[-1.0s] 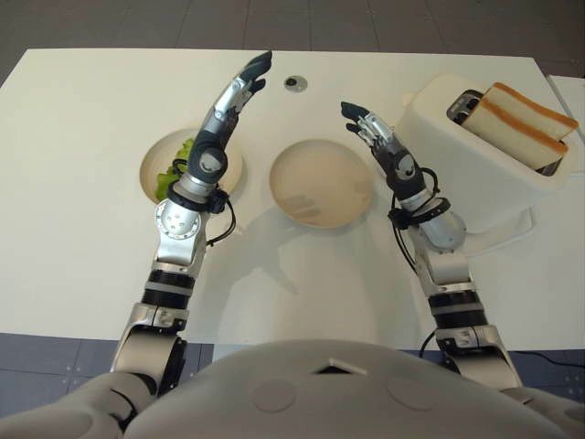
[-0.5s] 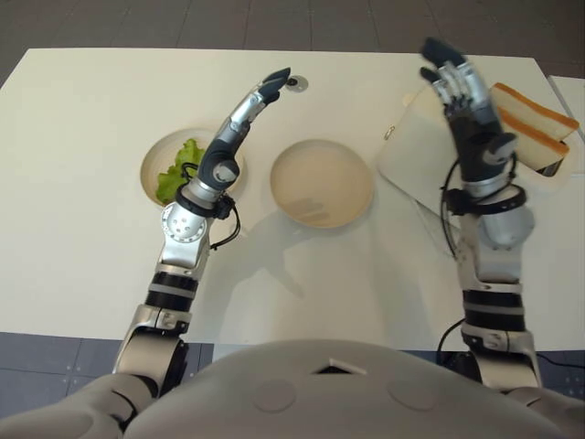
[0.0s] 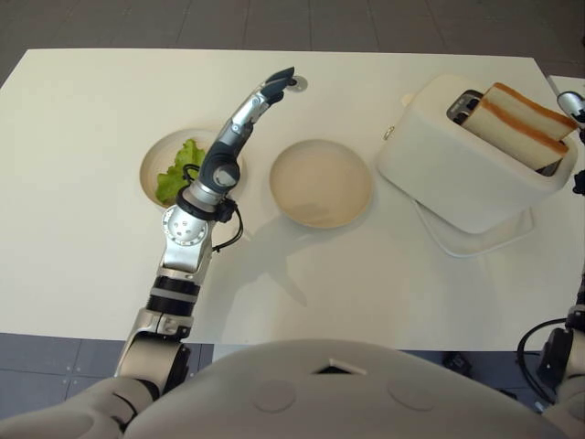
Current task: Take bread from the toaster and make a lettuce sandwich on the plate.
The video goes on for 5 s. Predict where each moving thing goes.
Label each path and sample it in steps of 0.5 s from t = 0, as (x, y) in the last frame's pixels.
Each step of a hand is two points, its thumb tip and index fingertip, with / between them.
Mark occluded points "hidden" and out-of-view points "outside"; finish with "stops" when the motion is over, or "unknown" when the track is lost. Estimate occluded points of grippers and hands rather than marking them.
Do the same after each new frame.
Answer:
white bread slice: (521, 126) (529, 112) (524, 71) (367, 128) (313, 200) (309, 226) (309, 224) stops
white bread slice: (507, 143) (507, 143) (507, 143) (507, 143) (507, 143) (507, 143) (507, 143) (507, 143) (508, 142) (512, 132) (494, 102)
green lettuce leaf: (187, 176) (187, 176) (187, 176) (185, 178) (176, 184) (189, 178) (230, 190) (271, 202) (304, 212) stops
tan round plate: (322, 183) (322, 183) (322, 183) (320, 186) (315, 202) (312, 222) stops
left robot hand: (234, 180)/(293, 68) (233, 182)/(292, 71) (223, 174)/(259, 79) (192, 177)/(175, 137) (188, 177)/(189, 135) (203, 175)/(207, 133) (243, 193)/(250, 155) (284, 212)/(294, 177) (317, 230)/(329, 193) (320, 239)/(334, 185) (305, 215)/(321, 148)
right robot hand: (580, 134)/(562, 95) (529, 121)/(552, 75) outside (391, 114)/(397, 90) (323, 183)/(321, 164) (328, 210)/(309, 171) (388, 173)/(380, 115) (447, 136)/(451, 59) (496, 111)/(512, 26) (508, 122)/(531, 70) (509, 84)/(533, 56)

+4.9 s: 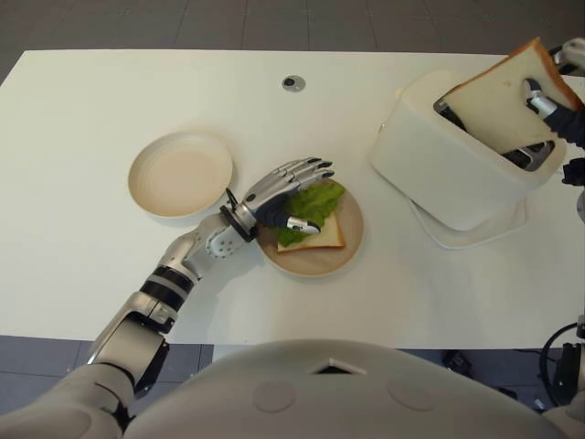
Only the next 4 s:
white bread slice: (310, 219) (310, 219) (310, 219) (309, 221) (307, 223) (310, 209) (282, 193) (279, 175) (285, 119)
white bread slice: (513, 102) (419, 102) (360, 159) (314, 207) (307, 211) (307, 197) (279, 181) (276, 164) (287, 107)
green lettuce leaf: (302, 211) (301, 211) (301, 211) (298, 213) (294, 213) (297, 203) (270, 189) (269, 172) (282, 112)
tan round plate: (309, 226) (309, 226) (309, 226) (308, 227) (308, 229) (311, 214) (283, 197) (279, 180) (287, 123)
left robot hand: (320, 230)/(334, 173) (247, 157)/(271, 50) (257, 222)/(314, 143) (275, 265)/(344, 204) (305, 271)/(350, 216) (315, 270)/(347, 224) (292, 308)/(321, 267) (289, 266)/(302, 251) (290, 172)/(298, 157)
right robot hand: (527, 82)/(551, 55) (434, 90)/(458, 59) (356, 143)/(363, 118) (299, 186)/(295, 168) (290, 170)/(292, 149) (296, 113)/(309, 81) (349, 250)/(336, 242) (314, 261)/(304, 249) (306, 184)/(299, 170)

